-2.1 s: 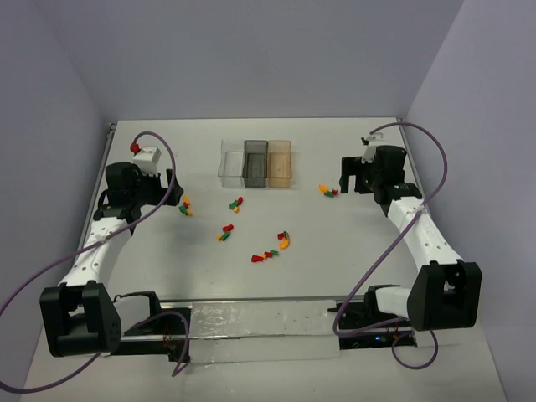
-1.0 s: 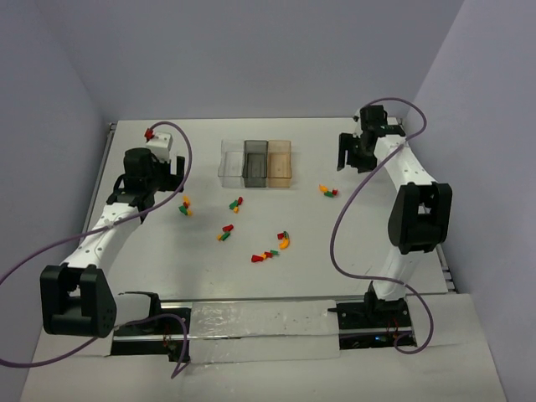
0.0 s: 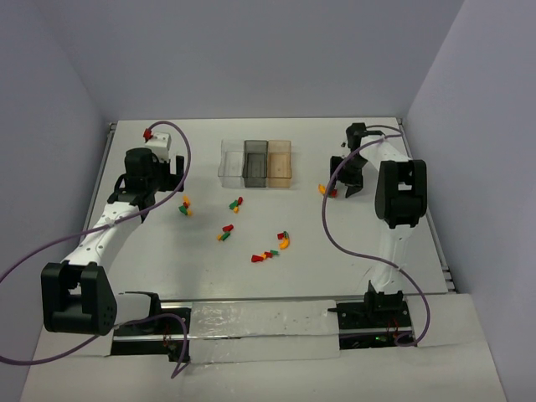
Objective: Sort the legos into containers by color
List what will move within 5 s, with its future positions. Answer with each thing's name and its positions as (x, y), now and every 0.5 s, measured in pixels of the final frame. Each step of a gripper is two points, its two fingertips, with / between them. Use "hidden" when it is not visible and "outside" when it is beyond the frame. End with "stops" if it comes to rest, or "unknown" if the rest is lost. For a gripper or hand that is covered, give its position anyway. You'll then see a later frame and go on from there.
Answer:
curved orange lego: (322, 189) (323, 191) (325, 194) (314, 194) (285, 192) (261, 195) (249, 199) stops
green lego brick: (327, 194) (330, 196) (332, 198) (322, 196) (293, 193) (269, 194) (257, 198) (256, 198) stops
robot's left gripper: (154, 173)/(181, 176) (154, 174)/(181, 177) (153, 175)/(181, 178) (165, 173)/(191, 178) (213, 184)/(224, 187) (235, 196)/(241, 194) (244, 199)/(248, 196) (247, 199)/(249, 197) (247, 199)/(248, 198) (246, 202)/(247, 202) (244, 196)/(245, 196)
robot's right gripper: (329, 194)/(345, 197) (332, 196)/(341, 198) (335, 199)/(339, 199) (331, 196)/(335, 196) (291, 192)/(294, 191) (268, 194)/(271, 193) (259, 197)/(262, 196) (258, 196)/(261, 195) (257, 197)/(261, 195) (261, 193)/(264, 192) (283, 162)/(287, 161)

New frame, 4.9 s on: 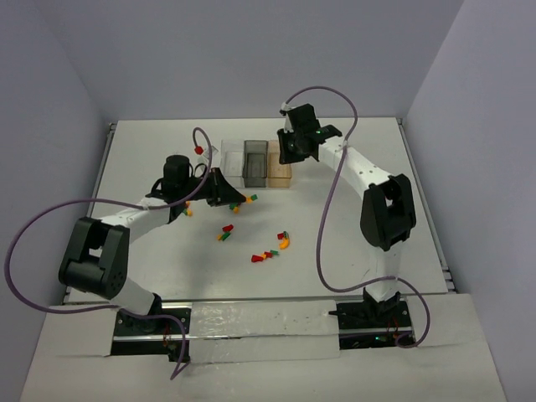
curved orange lego: (246, 199) (241, 193) (241, 193) (240, 193) (240, 195) (240, 195) (240, 192) (240, 179) (225, 145) (230, 148) (232, 156)
green lego brick: (254, 198) (248, 191) (248, 191) (249, 191) (249, 193) (248, 193) (248, 189) (250, 178) (255, 145) (258, 153) (257, 158)
robot's left gripper: (245, 199)/(246, 198) (239, 192)/(240, 192) (237, 191)/(237, 191) (238, 193)/(238, 193) (238, 194)/(238, 194) (237, 194)/(237, 194) (238, 190)/(238, 190) (238, 183)/(238, 183) (223, 145)/(225, 145) (229, 147)/(230, 147) (226, 150)/(232, 150)
robot's right gripper: (280, 162)/(284, 161) (275, 164)/(290, 161) (260, 178)/(270, 176) (251, 195)/(257, 193) (250, 197)/(253, 196) (250, 197)/(250, 197) (251, 192)/(251, 192) (256, 182)/(257, 182) (258, 149)/(258, 149) (262, 160)/(262, 160) (256, 158)/(265, 155)

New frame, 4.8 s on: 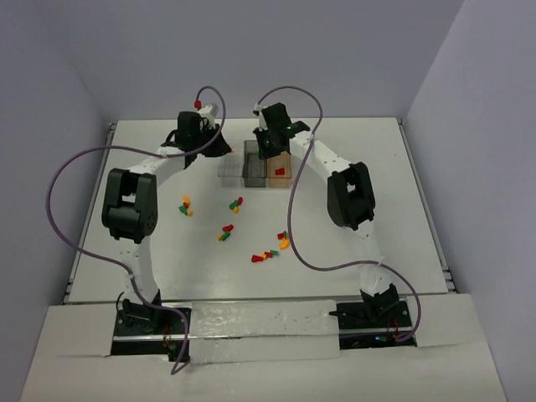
curved orange lego: (230, 150) (236, 168) stops
green lego brick: (260, 155) (253, 165) stops
curved orange lego: (285, 244) (285, 244) (285, 244) (285, 244) (285, 244) (285, 244) (286, 243) (288, 230) (277, 195) (265, 189) (260, 190)
red lego brick: (281, 236) (281, 236) (281, 236) (281, 236) (281, 236) (281, 236) (282, 235) (282, 223) (273, 187) (261, 180) (257, 181)
small green lego: (286, 234) (286, 234) (286, 234) (286, 234) (286, 234) (286, 234) (287, 233) (288, 221) (279, 186) hidden hidden
robot's left gripper: (229, 150)/(230, 150) (224, 145)/(233, 145) (214, 159)/(222, 161) (207, 174)/(216, 177) (206, 180)/(216, 183) (205, 180)/(215, 183) (205, 180)/(215, 183) (203, 179)/(213, 182) (216, 185)/(223, 186) (243, 188)/(247, 188) (252, 191)/(256, 192)
robot's right gripper: (261, 158)/(262, 157) (255, 157)/(267, 153) (278, 176)/(287, 172) (287, 231)/(295, 227) (282, 232)/(289, 229) (282, 235)/(290, 230) (285, 235)/(291, 232) (291, 232)/(292, 232) (284, 192)/(285, 192) (267, 179)/(268, 179) (262, 181)/(263, 181)

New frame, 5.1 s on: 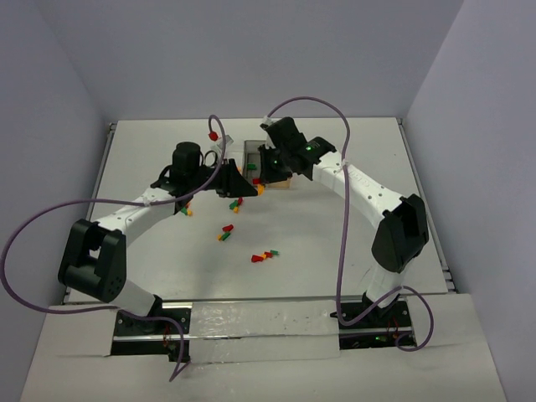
curved orange lego: (260, 190) (258, 188) (258, 188) (254, 188) (232, 173) (223, 164) (226, 177) (226, 178) (226, 178) hidden hidden
red lego brick: (256, 181) (255, 180) (255, 179) (259, 175) (267, 170) (270, 169) (270, 169) (267, 170) (265, 171) (262, 173) (260, 175)
robot's left gripper: (253, 191)/(257, 192) (252, 189)/(256, 189) (255, 189)/(256, 189) (254, 187)/(255, 187) (234, 185)/(236, 185) (222, 163)/(224, 163) (221, 161)/(231, 160) (233, 160)/(239, 162) (247, 167)/(253, 170) (252, 175)/(260, 177) (255, 177)/(260, 178)
robot's right gripper: (262, 181)/(262, 181) (260, 180)/(260, 180) (260, 180)/(261, 180) (263, 177)/(264, 177) (273, 169)/(274, 169) (275, 168)/(276, 168) (276, 169)/(277, 169) (273, 169)/(274, 169) (270, 172)/(271, 172) (267, 174)/(267, 174) (264, 175)/(265, 175)

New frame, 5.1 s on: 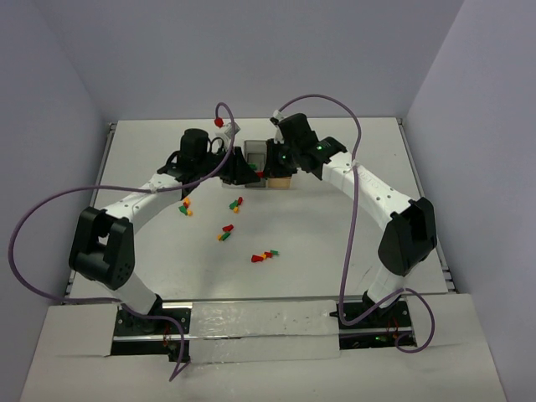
red lego brick: (260, 175) (258, 176) (257, 175) (267, 164) (276, 164) (277, 170) (277, 176) (277, 182) (277, 183) hidden (277, 183)
robot's left gripper: (255, 177)/(260, 178) (258, 178)/(260, 178) (257, 178)/(257, 178) (267, 166)/(267, 166) (274, 159)/(279, 159) (254, 145)/(264, 144) (194, 134)/(211, 135) (174, 177)/(188, 175) (176, 197)/(188, 195) (186, 195)/(197, 196) (186, 192)/(198, 193)
robot's right gripper: (264, 175)/(265, 175) (262, 177)/(263, 177) (266, 173)/(267, 173) (303, 155)/(304, 155) (305, 157)/(306, 157) (296, 141)/(297, 141) (256, 149)/(257, 149) (252, 159)/(262, 158) (253, 167)/(264, 165) (280, 214)/(283, 209) (280, 250)/(281, 245)

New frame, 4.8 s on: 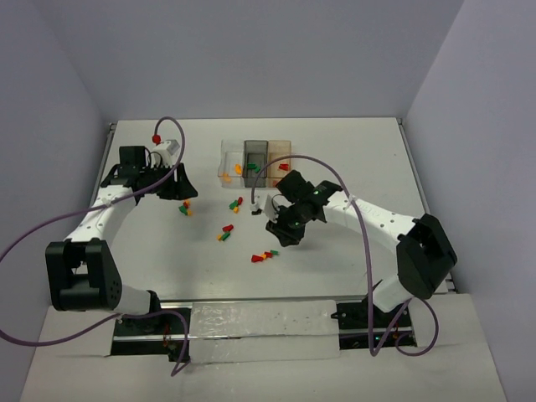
red and orange lego stack: (261, 257) (261, 257) (261, 257) (261, 258) (254, 243) (246, 231) (244, 237) stops
robot's left gripper: (186, 192)/(197, 193) (187, 190)/(199, 191) (187, 189)/(199, 189) (188, 188)/(199, 188) (201, 192)/(209, 191) (234, 209)/(238, 208) (244, 223)/(247, 223) (248, 229)/(250, 229) (250, 231)/(251, 231) (250, 232)/(251, 232) (245, 228)/(246, 228)
robot's right gripper: (282, 245)/(284, 239) (277, 253)/(278, 248) (274, 256)/(275, 251) (274, 256)/(274, 254) (272, 244)/(273, 242) (259, 229)/(259, 227) (258, 234)/(258, 232) (259, 234)/(259, 232) (259, 233)/(259, 231) (261, 228)/(261, 226) (269, 198)/(270, 196)

